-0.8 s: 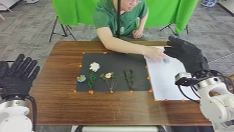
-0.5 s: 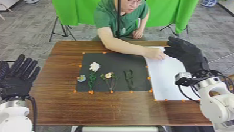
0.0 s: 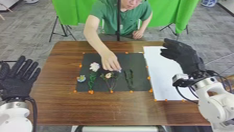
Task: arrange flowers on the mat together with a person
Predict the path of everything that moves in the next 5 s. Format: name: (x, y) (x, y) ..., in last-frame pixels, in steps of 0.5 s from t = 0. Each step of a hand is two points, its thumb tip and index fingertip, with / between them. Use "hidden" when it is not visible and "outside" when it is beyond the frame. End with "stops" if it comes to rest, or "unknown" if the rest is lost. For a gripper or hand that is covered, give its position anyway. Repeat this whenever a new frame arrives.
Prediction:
teal flower: hidden hidden hidden hidden hidden hidden hidden (176, 63) (156, 60) (130, 63) (124, 70)
left robot hand: (5, 64)/(23, 57) (5, 65)/(23, 58) (5, 65)/(23, 58) (6, 65)/(23, 58) (7, 66)/(24, 59) (9, 68)/(26, 61) (13, 67)/(29, 60) (14, 67)/(30, 60) (14, 67)/(30, 60) (15, 67)/(31, 60) (11, 67)/(27, 61)
right robot hand: (161, 54)/(161, 49) (159, 54)/(159, 50) (160, 55)/(161, 50) (167, 58)/(169, 45) (171, 62)/(178, 47) (175, 62)/(179, 52) (178, 65)/(180, 59) (176, 65)/(176, 60) (156, 61)/(156, 57) (131, 64)/(130, 59) (125, 70)/(122, 65)
human hand on the left: (118, 66)/(120, 70) (116, 67)/(117, 71) (96, 22)/(97, 25) (108, 33)/(107, 36) stops

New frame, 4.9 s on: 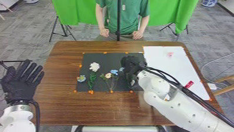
teal flower: (123, 70) (125, 70) (128, 70) (129, 71) stops
pink flower: (170, 54) (170, 54) (170, 54) (170, 54) (170, 54) (170, 54) hidden hidden (170, 54) hidden (136, 78)
left robot hand: (11, 67)/(28, 61) (8, 66)/(24, 60) (6, 66)/(23, 60) (6, 67)/(22, 60) (6, 67)/(22, 61) (5, 68)/(22, 60) (4, 67)/(21, 59) (6, 66)/(22, 58) (8, 65)/(24, 57) (10, 65)/(25, 57) (10, 65)/(25, 58)
right robot hand: (124, 70)/(122, 65) (126, 71)/(124, 65) (129, 72)/(126, 66) (131, 72)/(128, 66) (132, 67)/(130, 57) (142, 54)/(140, 46) (159, 51)/(160, 47) (165, 53)/(167, 49) (171, 55)/(174, 51) (177, 54)/(179, 49) (178, 54)/(180, 49)
human hand on the left: (109, 33)/(107, 37) (109, 33)/(107, 37) (109, 33)/(107, 37) (109, 33)/(107, 37) (109, 33)/(107, 37) (109, 33)/(108, 37) (114, 32)/(114, 36) (133, 29)/(134, 33) (148, 32)/(150, 36) (152, 53)/(152, 57) (144, 70)/(143, 74)
human hand on the right: (133, 34)/(134, 38) (133, 34)/(134, 38) (133, 34)/(134, 38) (133, 34)/(134, 38) (133, 34)/(134, 38) (133, 34)/(134, 38) (133, 34)/(134, 38) (133, 34)/(134, 38) (133, 34)/(134, 38) outside (138, 34)/(139, 38)

